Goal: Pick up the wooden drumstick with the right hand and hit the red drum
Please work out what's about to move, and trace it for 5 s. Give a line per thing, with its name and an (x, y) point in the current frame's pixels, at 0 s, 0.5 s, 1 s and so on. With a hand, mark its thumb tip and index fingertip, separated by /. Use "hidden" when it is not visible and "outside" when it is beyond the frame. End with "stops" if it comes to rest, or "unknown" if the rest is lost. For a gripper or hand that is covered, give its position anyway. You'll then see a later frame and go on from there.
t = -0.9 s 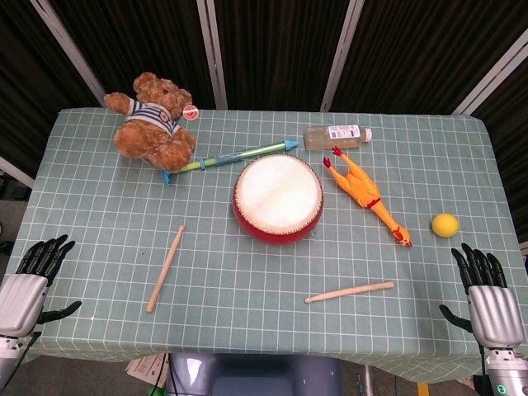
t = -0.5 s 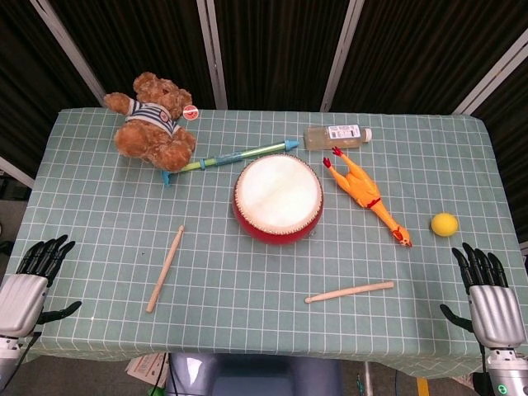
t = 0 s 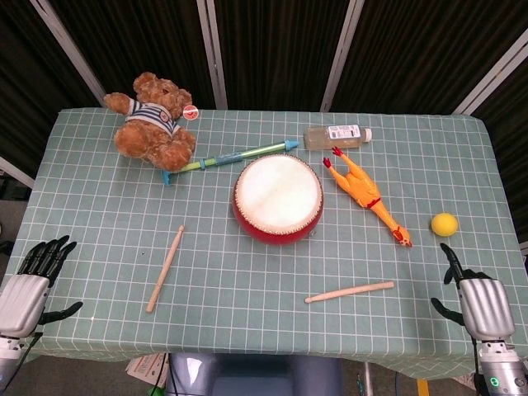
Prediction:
wooden drumstick: (350, 291) (350, 291) (350, 291) (350, 291) (348, 291) (348, 279) (362, 255) (380, 223) (377, 181) (375, 162) (349, 193)
right robot hand: (432, 299)/(441, 244) (392, 299)/(388, 269) (369, 297)/(365, 279) (369, 294)/(366, 281) (366, 293)/(364, 282) (368, 280)/(367, 270) (384, 261)/(385, 251) (400, 238)/(402, 229) (390, 203)/(394, 194) (380, 185)/(385, 176) (362, 197)/(364, 184)

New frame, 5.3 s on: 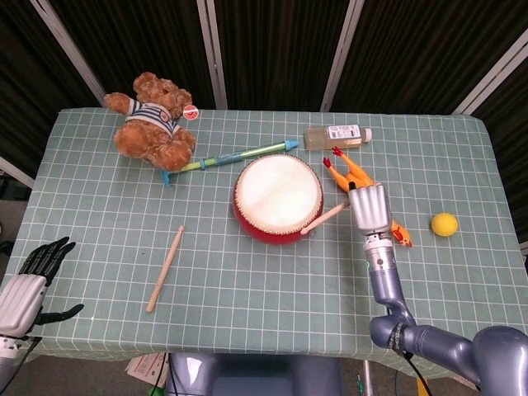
wooden drumstick: (333, 212) (352, 162) (356, 158) (348, 172) (322, 212) (341, 210) (364, 246) (367, 273) (363, 285) stops
right robot hand: (351, 204)/(351, 189) (368, 179)/(371, 170) (370, 178)/(374, 169) (363, 187)/(365, 177) (343, 207)/(341, 194) (367, 213)/(367, 200) (389, 250)/(389, 239) (390, 277)/(390, 266) (385, 289)/(385, 274) (388, 292)/(387, 255) (396, 279)/(398, 235)

